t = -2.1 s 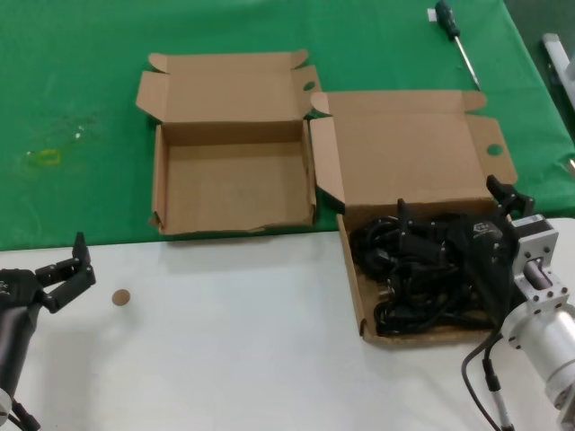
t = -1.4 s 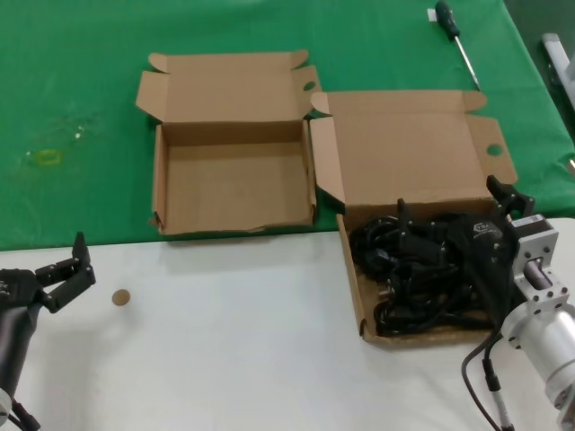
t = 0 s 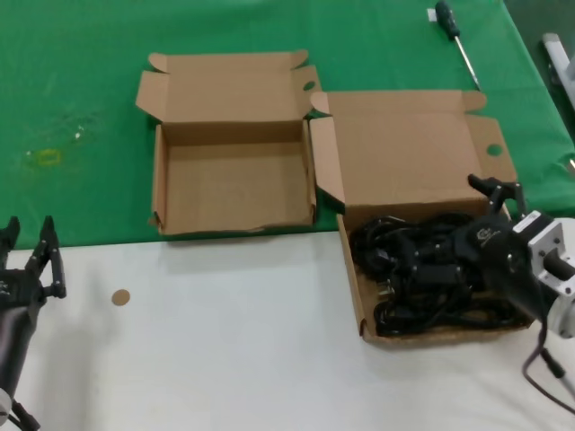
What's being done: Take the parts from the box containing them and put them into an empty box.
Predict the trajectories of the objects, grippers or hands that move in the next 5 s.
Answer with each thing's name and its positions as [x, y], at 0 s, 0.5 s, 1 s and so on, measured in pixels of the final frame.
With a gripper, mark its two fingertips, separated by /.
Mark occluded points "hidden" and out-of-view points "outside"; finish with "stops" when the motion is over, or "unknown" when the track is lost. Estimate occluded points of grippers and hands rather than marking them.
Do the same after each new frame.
bundled black power cord: [447, 267] [447, 267] [447, 267] [447, 267] [447, 267] [446, 265] [440, 252] [427, 227] [415, 203] [373, 186] [312, 175]
robot's left gripper: [17, 226]/[51, 223] [28, 223]/[41, 223] stops
robot's right gripper: [403, 236]/[472, 181] [416, 259]/[451, 173] [457, 278]/[457, 186] [498, 296]/[476, 209] [494, 295]/[472, 214] [480, 282]/[464, 223] [473, 272]/[463, 239] [474, 266]/[470, 253] [455, 225]/[453, 214] [365, 175]/[364, 165] [284, 166]/[284, 156]

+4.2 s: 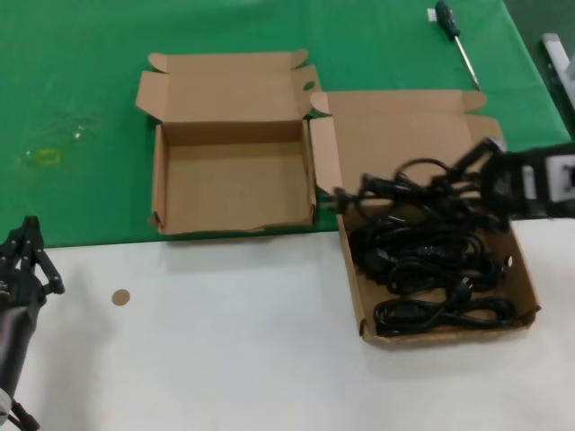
bundled black power cord: [410, 193] [349, 182] [287, 170] [226, 159] [238, 159] [249, 159] [250, 166] [251, 173] stops
robot's left gripper: [31, 223]/[38, 223] [31, 223]/[38, 223] [31, 223]/[38, 223] [31, 223]/[38, 223] [31, 223]/[38, 223] [31, 223]/[38, 223] [31, 223]/[38, 223] [31, 223]/[38, 223] [29, 223]/[40, 223] [15, 226]/[53, 224] outside/[67, 227]
robot's right gripper: [426, 200]/[425, 190] [327, 168]/[326, 158] [264, 165]/[263, 155] [249, 166]/[248, 156] [253, 155]/[252, 144] [258, 158]/[257, 136] [266, 171]/[264, 115] [272, 177]/[271, 99] [268, 183]/[275, 96] [263, 187]/[292, 102] [278, 186]/[330, 113]

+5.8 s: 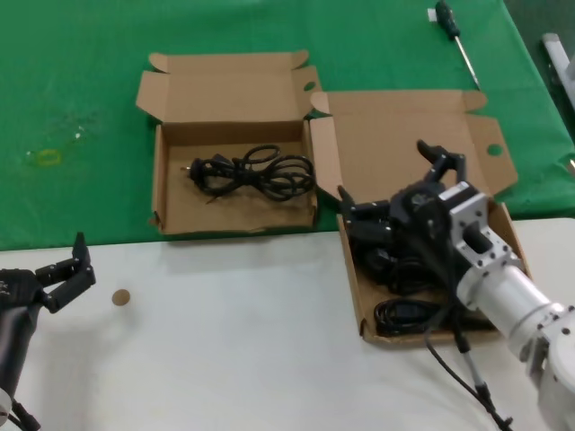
robot's right gripper: [344, 191]/[421, 147] [400, 202]/[485, 179] [404, 203]/[489, 181] stops

